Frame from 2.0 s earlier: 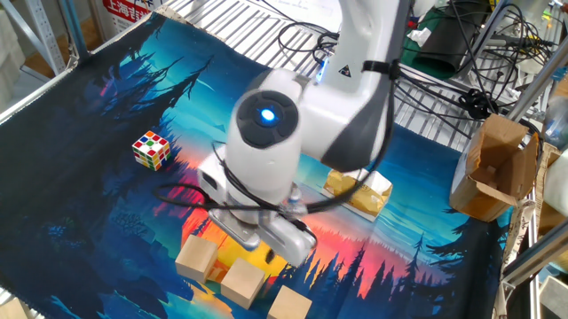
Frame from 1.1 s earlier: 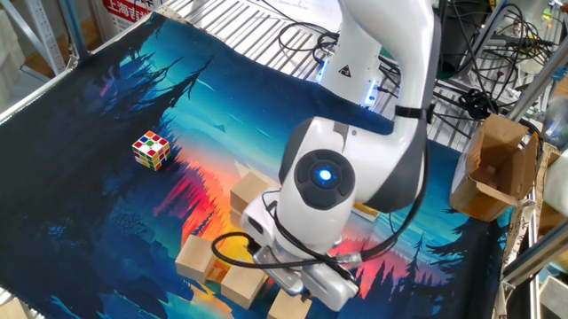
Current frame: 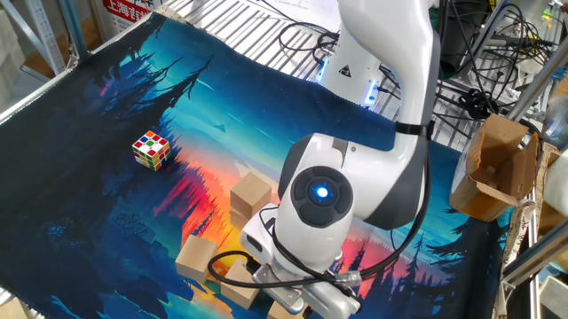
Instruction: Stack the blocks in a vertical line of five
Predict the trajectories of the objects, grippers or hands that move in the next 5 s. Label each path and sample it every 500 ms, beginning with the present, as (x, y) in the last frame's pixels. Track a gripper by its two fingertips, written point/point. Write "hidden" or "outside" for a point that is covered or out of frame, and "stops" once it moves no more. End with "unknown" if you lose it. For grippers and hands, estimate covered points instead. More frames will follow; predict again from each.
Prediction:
gripper: (269, 281)/(304, 312) (269, 280)/(305, 311) (268, 282)/(306, 309) (272, 287)/(311, 315) (273, 291)/(312, 317) (274, 294)/(314, 317) stops

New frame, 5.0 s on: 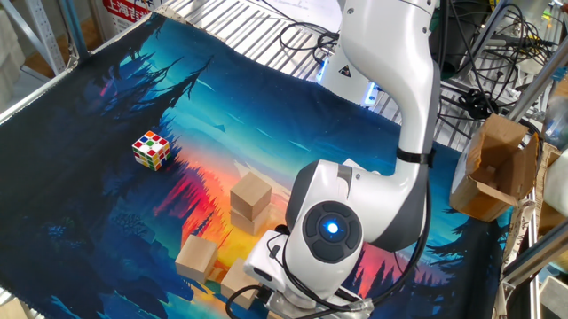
wooden block: (288, 309) (287, 307) (285, 305) (283, 303) (277, 291) (272, 282) stops
gripper: (272, 296)/(312, 317) (272, 296)/(312, 317) (278, 300)/(305, 315) (275, 286)/(302, 302) (268, 271)/(296, 288) (262, 260)/(289, 277) (264, 257)/(291, 274) stops

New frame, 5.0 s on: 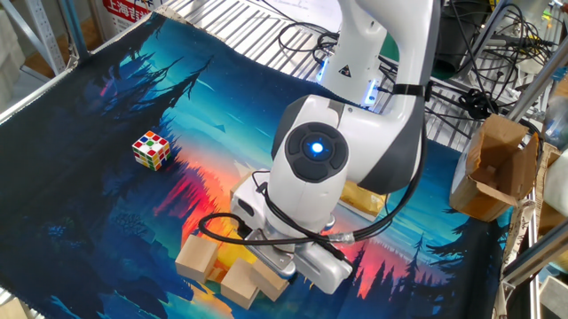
wooden block: (271, 277) (272, 270) (274, 245) (272, 229) (268, 202) (264, 198) (260, 191) (256, 188) stops
gripper: (265, 256)/(290, 277) (267, 248)/(291, 269) (268, 220)/(293, 239) (265, 208)/(290, 227) (261, 186)/(286, 204) (256, 180)/(281, 197) (250, 174)/(275, 191) stops

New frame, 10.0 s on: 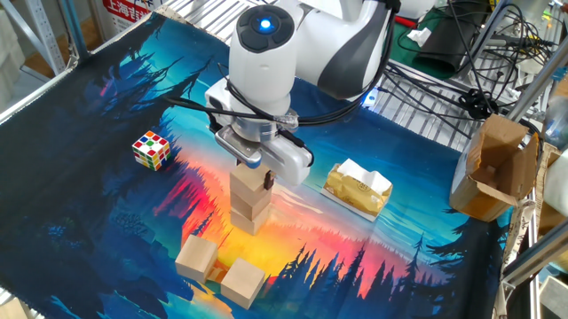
gripper: (244, 168)/(266, 185) (244, 168)/(266, 185) (238, 159)/(271, 184) (233, 160)/(266, 186) (232, 169)/(265, 199) (229, 186)/(261, 217) (228, 190)/(260, 222) (228, 190)/(260, 221) (227, 191)/(261, 221) (228, 195)/(263, 223) (237, 231)/(271, 261)

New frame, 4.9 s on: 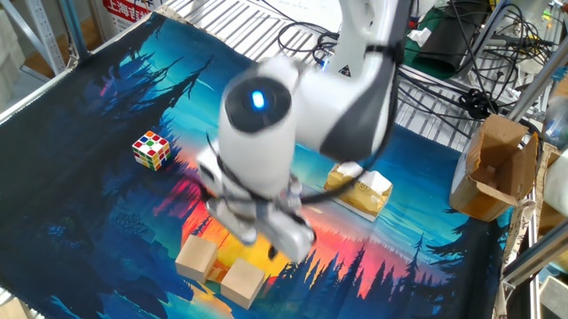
gripper: (235, 222)/(270, 252) (238, 250)/(273, 280) (237, 252)/(273, 281) (234, 255)/(270, 282) (231, 256)/(268, 281) (229, 260)/(265, 285) (229, 265)/(265, 290) stops

